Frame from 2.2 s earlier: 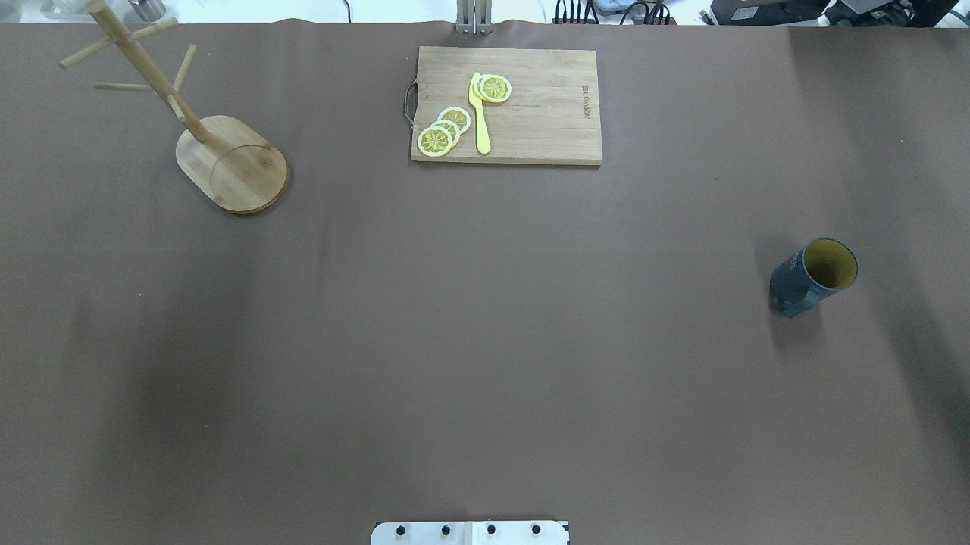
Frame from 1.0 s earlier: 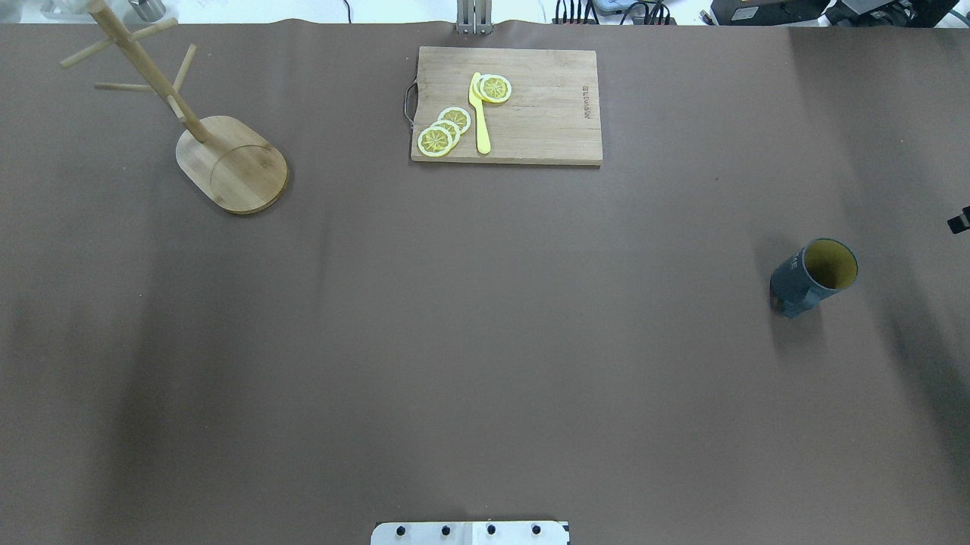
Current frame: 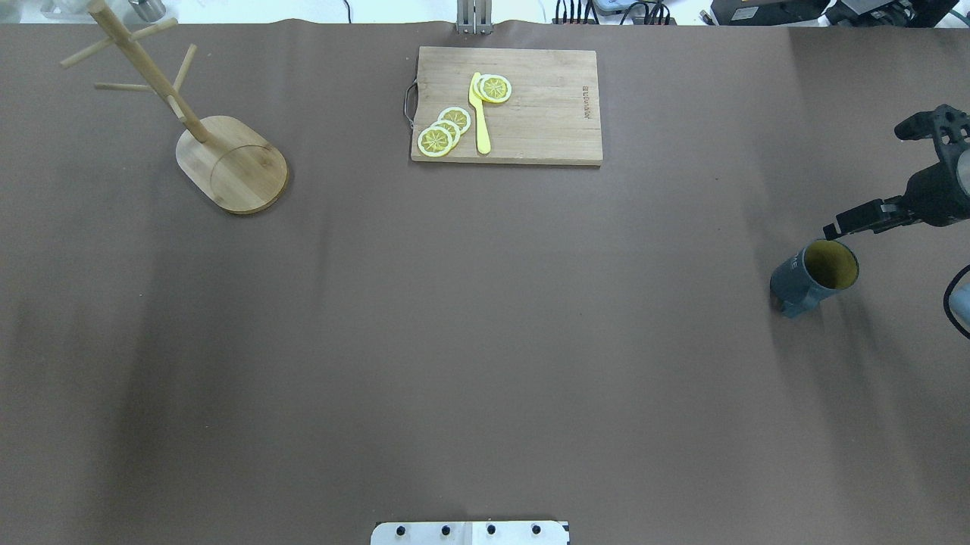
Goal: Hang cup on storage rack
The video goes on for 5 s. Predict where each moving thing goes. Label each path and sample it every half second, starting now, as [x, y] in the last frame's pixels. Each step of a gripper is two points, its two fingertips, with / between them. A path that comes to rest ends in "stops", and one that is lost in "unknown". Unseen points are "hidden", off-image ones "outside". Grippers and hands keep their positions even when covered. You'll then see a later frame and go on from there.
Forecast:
blue mug with yellow interior: [812, 277] [812, 277] [809, 275] [786, 264] [682, 254] [540, 258] [497, 268] [484, 273] stops
robot's left gripper: outside outside outside outside outside/[10, 184] [122, 185]/[164, 179] [257, 209]/[302, 210] [339, 249]/[384, 266] [375, 269]/[416, 295] [411, 280]/[452, 309] [420, 291]/[461, 321]
robot's right gripper: [828, 236]/[873, 229] [834, 258]/[877, 251] [834, 265]/[853, 262] [805, 246]/[807, 246] [669, 237]/[671, 237] [567, 247]/[570, 247] [521, 260]/[524, 260] [513, 261]/[518, 261] [508, 239]/[556, 241] [630, 196]/[687, 197] [670, 194]/[727, 193]

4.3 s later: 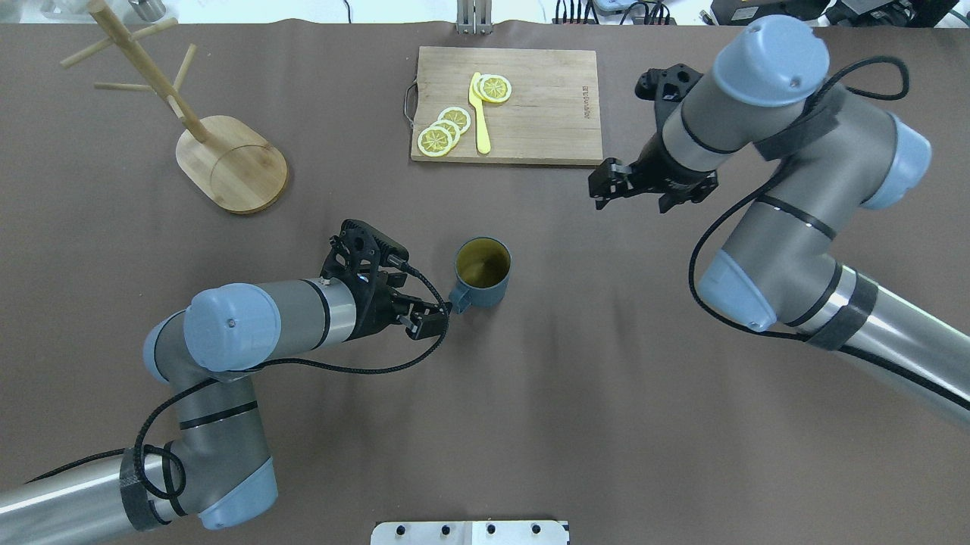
blue mug with yellow interior: [482, 274] [482, 274] [482, 274] [482, 274] [482, 274] [482, 274] [480, 275] [477, 263] [440, 211] [360, 129] [278, 50]
robot's left gripper: [404, 274]/[445, 302] [418, 290]/[458, 321] [427, 287]/[469, 316] [429, 283]/[470, 311] [438, 282]/[474, 307] [437, 277]/[471, 302] [450, 292]/[463, 303] [462, 298]/[471, 305] [441, 259]/[451, 261] [362, 156]/[369, 151] [290, 80]/[291, 68]
robot's right gripper: [590, 203]/[648, 207] [661, 194]/[718, 193] [683, 195]/[740, 194] [692, 199]/[749, 196] [692, 200]/[749, 198] [691, 199]/[747, 197] [689, 198]/[746, 196] [687, 197]/[743, 195] [691, 196]/[748, 194] [719, 194]/[776, 193] [763, 189]/[822, 186]

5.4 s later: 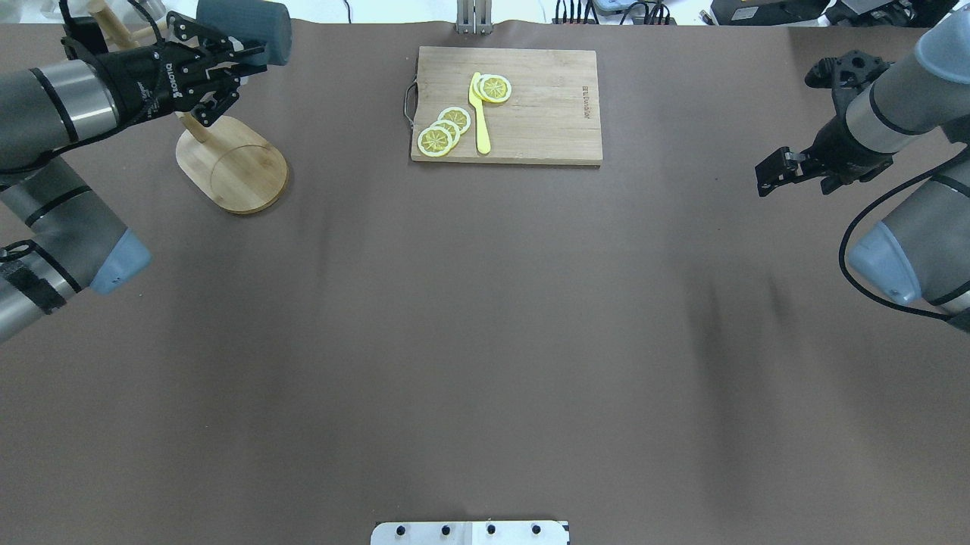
blue mug with yellow interior: [242, 32] [211, 24] [195, 24] [189, 28] [184, 32] [179, 39] stops
robot's left gripper: [253, 49]/[249, 34] [216, 30]/[207, 14] [195, 17]/[184, 1] [189, 19]/[177, 5] [185, 26]/[173, 12] [177, 34]/[165, 19] [184, 47]/[154, 10] [161, 102]/[113, 36] [106, 165]/[77, 113] [24, 178]/[42, 162] outside
robot's right gripper: [765, 188]/[824, 186] [765, 189]/[824, 187] [764, 189]/[823, 187] [760, 189]/[819, 187] [757, 191]/[816, 189] [756, 192]/[814, 189] [754, 191]/[813, 188] [754, 190]/[813, 188] [759, 192]/[817, 189] [762, 191]/[821, 189] [806, 183]/[867, 180]

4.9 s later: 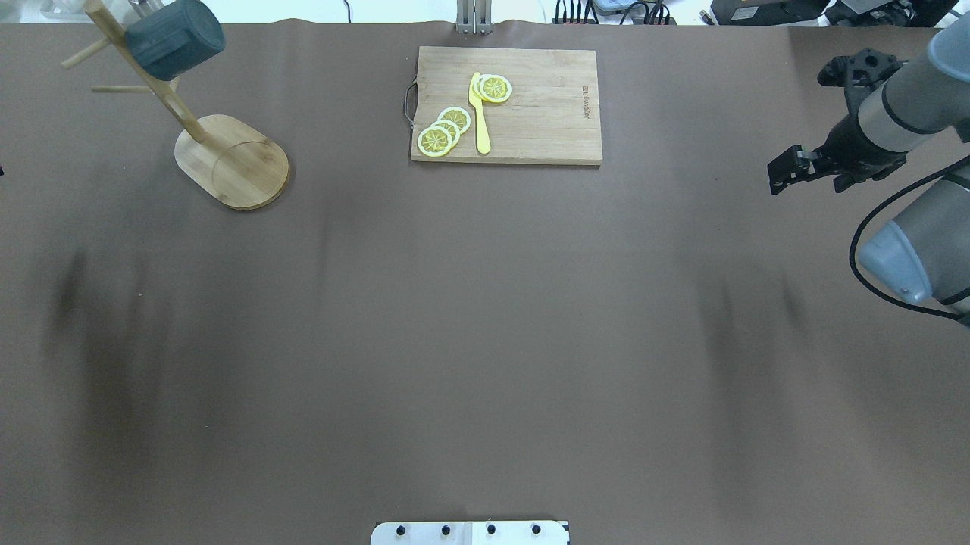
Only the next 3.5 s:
robot's right gripper: [789, 185]/[849, 183] [889, 191]/[953, 184] [959, 220]/outside outside outside stops

